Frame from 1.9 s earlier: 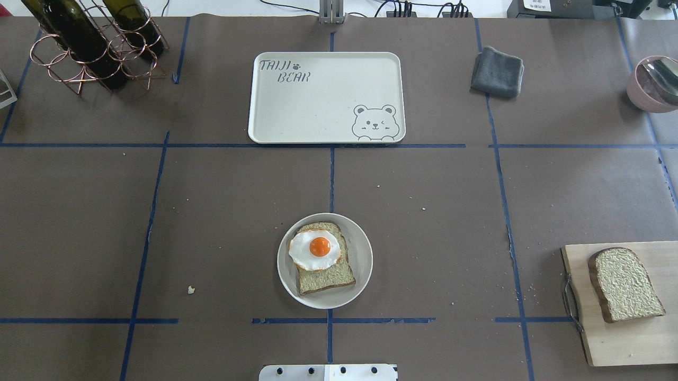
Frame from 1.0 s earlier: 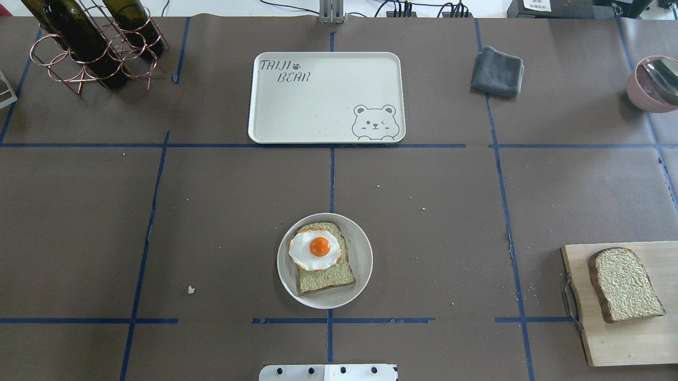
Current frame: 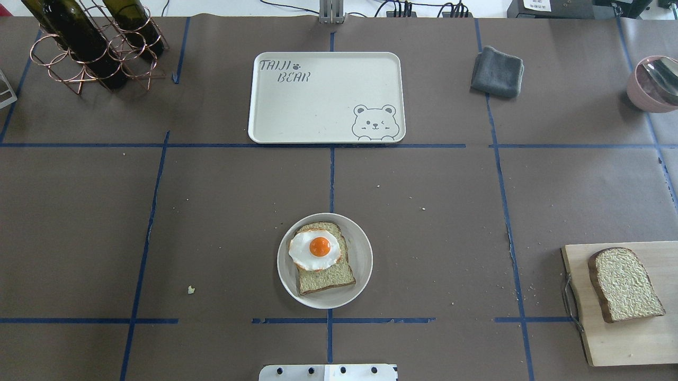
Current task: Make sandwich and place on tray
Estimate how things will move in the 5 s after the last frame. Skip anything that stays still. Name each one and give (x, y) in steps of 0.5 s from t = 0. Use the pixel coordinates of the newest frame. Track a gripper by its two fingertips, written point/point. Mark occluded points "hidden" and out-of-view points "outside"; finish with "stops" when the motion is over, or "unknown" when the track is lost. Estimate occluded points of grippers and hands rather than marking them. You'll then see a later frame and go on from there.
plain bread slice: (625, 285) (625, 285) (625, 285) (625, 285) (625, 285) (625, 285) (625, 285) (624, 286) (622, 288) (575, 255) (518, 214)
robot's right gripper: outside (645, 252)/(670, 246) (642, 273)/(662, 268) (644, 286)/(662, 281) (640, 293)/(658, 287) (637, 296)/(653, 290) (635, 298)/(649, 292) (638, 296)/(642, 295) (641, 297)/(642, 297) (644, 295)/(645, 295) (597, 236)/(597, 236)

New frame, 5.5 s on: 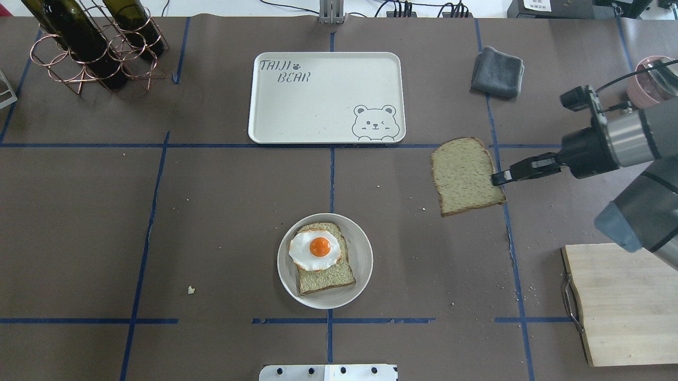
plain bread slice: (466, 177) (359, 203) (332, 234) (319, 247) stops
robot's left gripper: outside outside outside outside outside outside outside outside (22, 97)/(48, 117) (118, 135)/(148, 153) (181, 190)/(218, 196)
robot's right gripper: (487, 182)/(488, 182) (373, 214)/(374, 214) (338, 255)/(339, 255) (339, 257)/(340, 257) (336, 247)/(353, 244) (368, 195)/(401, 196) (436, 152)/(472, 149) (553, 136)/(586, 124) outside outside outside

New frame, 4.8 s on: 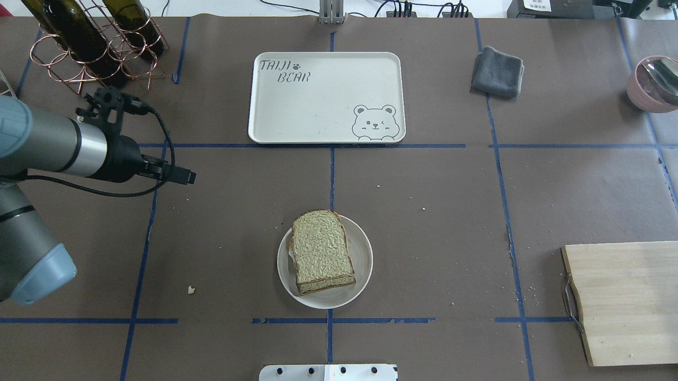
plain bread slice: (321, 248) (321, 248) (321, 248) (321, 248) (321, 248) (323, 244) (333, 232) (329, 164) (335, 97) (331, 80) (329, 80)
round white plate: (325, 260) (325, 260) (325, 260) (325, 260) (325, 260) (327, 259) (335, 247) (332, 180) (335, 112) (331, 96) (329, 96)
bread slice with egg topping: (323, 258) (323, 258) (323, 258) (323, 258) (323, 258) (325, 257) (334, 247) (330, 180) (333, 112) (329, 95) (329, 96)
fried egg: (315, 250) (315, 250) (315, 250) (315, 250) (315, 250) (316, 248) (325, 237) (321, 170) (327, 103) (323, 87) (323, 87)
robot's left gripper: (155, 165)/(190, 176) (217, 223)/(253, 222) (268, 253)/(287, 249) (277, 256)/(288, 254) (277, 260)/(287, 258) (282, 260)/(284, 259) (289, 250)/(291, 249) (284, 180)/(285, 180) (294, 107)/(295, 106) (291, 89)/(293, 89) (289, 89)/(291, 89)

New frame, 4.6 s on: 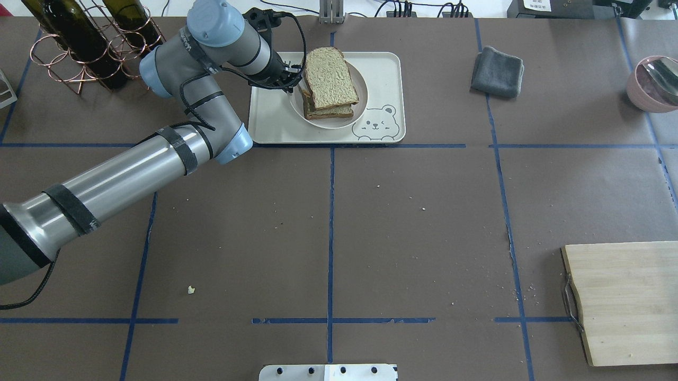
robot's left gripper: (290, 89)/(291, 89) (285, 88)/(295, 88) (251, 65)/(285, 68) (193, 63)/(232, 73) (68, 54)/(108, 76) outside outside outside stops

